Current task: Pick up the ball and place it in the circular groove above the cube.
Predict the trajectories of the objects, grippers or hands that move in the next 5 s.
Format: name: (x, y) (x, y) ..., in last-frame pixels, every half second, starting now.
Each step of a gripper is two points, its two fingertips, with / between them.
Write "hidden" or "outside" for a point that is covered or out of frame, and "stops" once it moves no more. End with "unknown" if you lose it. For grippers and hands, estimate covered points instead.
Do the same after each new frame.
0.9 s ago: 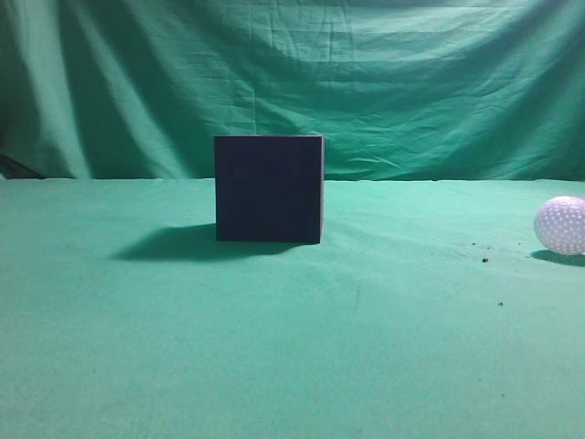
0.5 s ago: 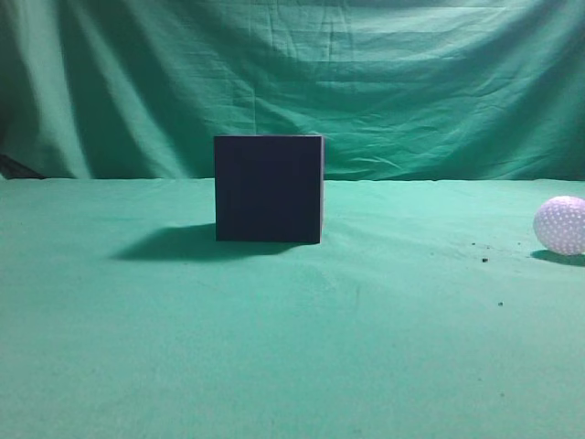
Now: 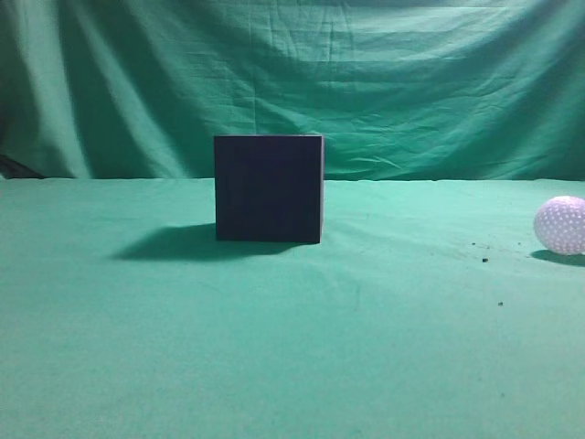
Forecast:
white dimpled ball: (564, 225) (564, 225) (564, 225) (564, 225) (564, 225) (564, 222) (522, 173) (330, 44) (278, 109) (275, 127) (273, 134)
robot's right gripper: outside outside outside outside (569, 166)/outside (520, 242)/(580, 236) (509, 198)/(544, 196) (293, 55)/(324, 59) (252, 124)/(283, 126) (236, 97)/(290, 103) outside

